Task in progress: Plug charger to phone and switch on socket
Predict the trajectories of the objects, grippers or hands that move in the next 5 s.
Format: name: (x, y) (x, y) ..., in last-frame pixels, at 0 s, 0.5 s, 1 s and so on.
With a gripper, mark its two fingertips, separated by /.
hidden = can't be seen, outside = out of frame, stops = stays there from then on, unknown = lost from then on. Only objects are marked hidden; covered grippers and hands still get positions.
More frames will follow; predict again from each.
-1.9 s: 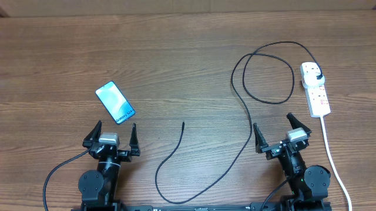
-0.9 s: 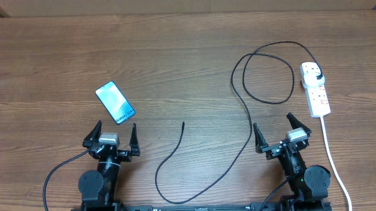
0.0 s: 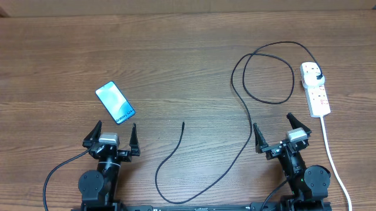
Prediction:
robot's left gripper: (102, 122)/(134, 125) (102, 122)/(134, 125) (102, 122)/(134, 125) (102, 122)/(134, 125) (102, 122)/(134, 125) (102, 122)/(134, 125) (102, 124)/(134, 126) (93, 126)/(127, 126) (84, 104)/(120, 104) (84, 85)/(119, 82) (99, 93)/(129, 84)

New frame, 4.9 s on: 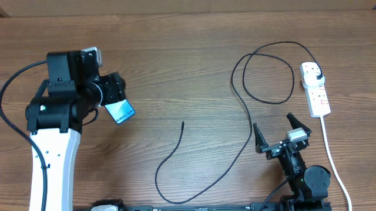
robot's left gripper: (103, 88)/(124, 83) (88, 98)/(119, 85) (96, 98)/(124, 86) (102, 101)/(127, 88) (105, 109)/(129, 96) (107, 112)/(129, 98) (105, 112)/(126, 96) stops

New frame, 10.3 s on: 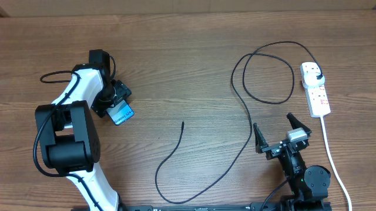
blue-screen smartphone: (114, 104) (114, 104) (114, 104) (114, 104) (114, 104) (117, 90) (135, 75) (157, 72) stops
robot's left gripper: (107, 113)/(124, 99) (107, 113)/(124, 99) (107, 112)/(123, 99) (107, 112)/(123, 100) (108, 112)/(123, 100) (102, 92)/(118, 79) (145, 79)/(152, 59) (157, 79)/(158, 54) stops

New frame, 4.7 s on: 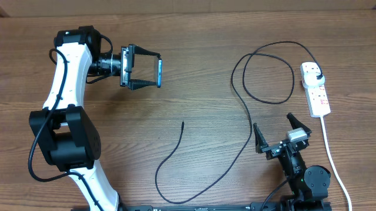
blue-screen smartphone: (159, 72) (157, 74) (158, 74) (158, 75) (159, 75) (159, 75) (159, 75) (159, 75) (160, 76) (162, 78) (166, 81)
robot's left gripper: (157, 79)/(159, 55) (157, 82)/(159, 58) (157, 82)/(160, 59) (158, 83)/(161, 59) (158, 83)/(161, 59) (158, 83)/(161, 59) (158, 83)/(161, 59) (158, 83)/(161, 59) (158, 84)/(162, 60) (162, 86)/(167, 63) (164, 90)/(172, 68)

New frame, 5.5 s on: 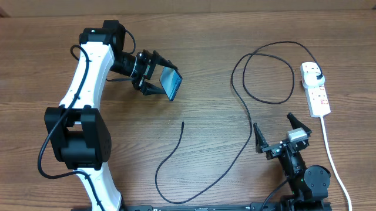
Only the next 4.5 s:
blue-screen smartphone: (169, 82) (169, 82) (169, 81) (169, 81) (168, 81) (164, 81) (168, 83) (181, 86) (195, 89) (199, 92)
robot's left gripper: (167, 89)/(176, 68) (167, 88)/(176, 68) (167, 87)/(176, 67) (167, 87)/(176, 67) (166, 88)/(175, 68) (163, 89)/(173, 69) (167, 94)/(177, 75) (190, 97)/(200, 78) (197, 99)/(207, 80) (200, 101)/(209, 82)
robot's right gripper: (256, 124)/(288, 114) (258, 123)/(290, 113) (252, 126)/(283, 113) (260, 114)/(293, 103) (244, 87)/(269, 77) (236, 82)/(253, 88) (226, 85)/(240, 96) (207, 97)/(224, 104) (204, 97)/(222, 108) (203, 94)/(220, 104)

